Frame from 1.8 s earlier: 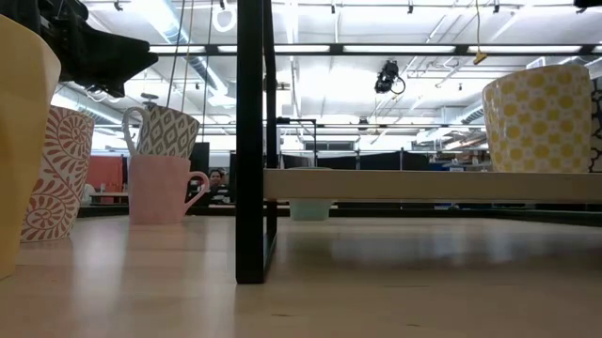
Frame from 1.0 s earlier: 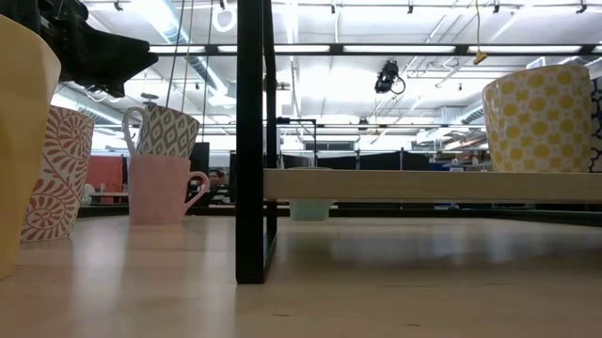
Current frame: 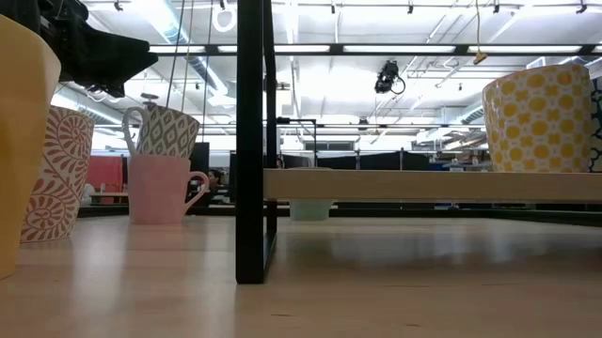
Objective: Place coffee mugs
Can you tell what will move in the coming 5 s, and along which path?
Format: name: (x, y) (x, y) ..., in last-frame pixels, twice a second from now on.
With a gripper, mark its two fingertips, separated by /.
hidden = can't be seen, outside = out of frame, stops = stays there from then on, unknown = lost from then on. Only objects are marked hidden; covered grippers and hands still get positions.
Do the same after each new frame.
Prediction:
robot's left gripper: (156, 56)/(148, 47) (156, 56)/(148, 47) (156, 56)/(148, 47) (156, 56)/(148, 47) (156, 56)/(148, 47) (156, 56)/(148, 47) (156, 51)/(148, 42) (168, 20)/(165, 10) (199, 55)/(197, 54) (181, 107)/(177, 107) (166, 123)/(162, 124)
robot's right gripper: outside outside outside outside outside outside outside (529, 3)/(532, 18) (426, 23)/(428, 38) (403, 32)/(405, 45) (400, 31)/(402, 44)

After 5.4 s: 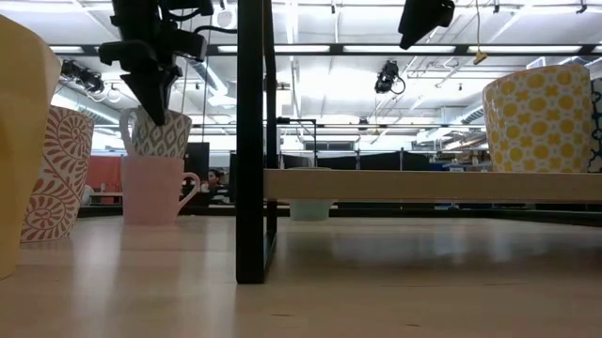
gray diamond-patterned mug: (156, 146) (180, 108) (204, 71) (249, 27) (279, 0) hidden hidden hidden hidden (364, 0) (365, 0)
pink mug: (156, 190) (165, 190) (173, 190) stops
robot's left gripper: (164, 123)/(163, 123) (164, 123)/(163, 123) (199, 61)/(198, 60) outside outside outside outside outside outside outside outside
robot's right gripper: (400, 31)/(401, 44) (399, 31)/(401, 44) (367, 6)/(366, 21) outside outside outside outside outside outside outside outside

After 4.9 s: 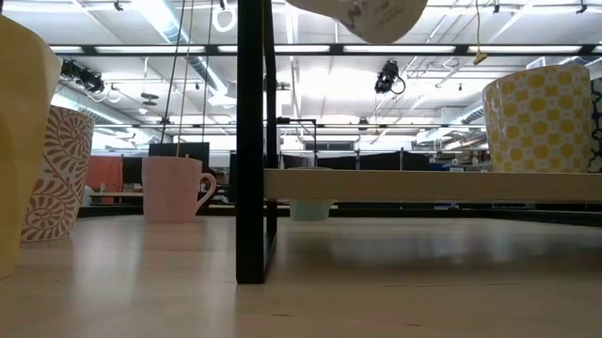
gray diamond-patterned mug: (360, 0) (379, 17) (389, 61) (394, 49) (398, 53) (389, 97) (383, 113) stops
robot's left gripper: outside outside (363, 30)/(362, 30) (366, 21)/(365, 20) outside (385, 61)/(384, 61) (374, 81)/(372, 80) (374, 81)/(370, 79) (384, 77)/(373, 70) (327, 3)/outside outside

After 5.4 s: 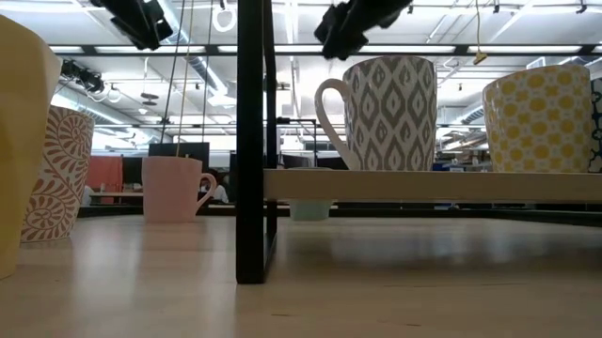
gray diamond-patterned mug: (384, 116) (383, 116) (382, 116) (383, 116) (392, 112) (408, 111) (432, 115) (444, 117) stops
robot's left gripper: (158, 46)/(149, 33) (168, 50)/(160, 38) (171, 47)/(164, 35) stops
robot's right gripper: (342, 29)/(325, 49) (345, 68)/(327, 80) (352, 77)/(334, 88) (351, 93)/(336, 102) (363, 104)/(362, 106) (395, 104)/(394, 106) (426, 99)/(424, 100) (423, 100)/(421, 101) (428, 114)/(426, 116) (431, 119)/(426, 121) (433, 115)/(421, 122)

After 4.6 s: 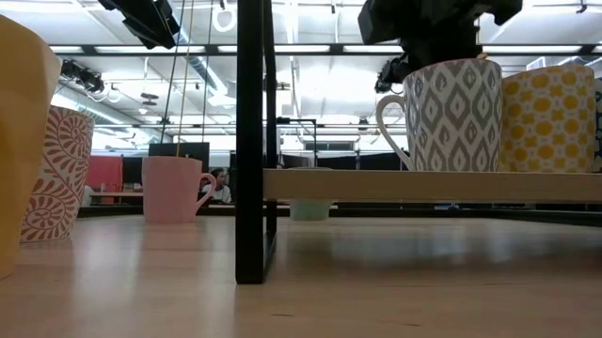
robot's left gripper: (174, 45)/(166, 33) (174, 45)/(166, 33) (174, 45)/(166, 33) (174, 45)/(166, 33) (174, 60)/(174, 48) outside (64, 30)/outside (22, 52)/outside (1, 120)/outside (5, 120)/outside outside
robot's right gripper: (431, 117)/(424, 120) (434, 115)/(422, 122) (435, 115)/(423, 121) (432, 89)/(420, 97) (402, 44)/(393, 56) (387, 39)/(378, 51) (385, 38)/(376, 51) (385, 38)/(376, 50) (385, 38)/(376, 51) (386, 37)/(378, 50) outside

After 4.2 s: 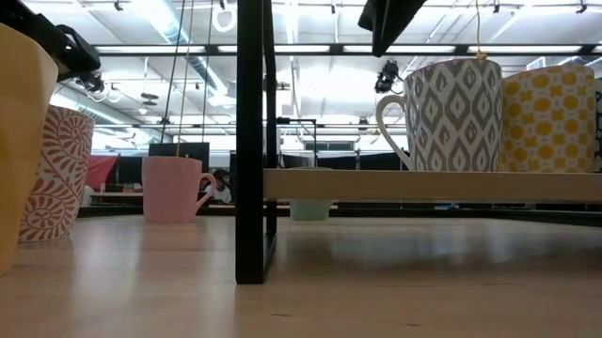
yellow faceted mug: (0, 149) hidden hidden hidden hidden (429, 9) (415, 66) (402, 77) (399, 81) stops
robot's left gripper: outside outside outside outside outside (400, 0)/outside (383, 69)/(385, 66) (380, 63)/(382, 59) (380, 63)/(383, 55) (381, 47)/(386, 32) outside
robot's right gripper: (385, 38)/(377, 51) (395, 12)/(385, 28) outside outside outside outside outside outside outside outside outside

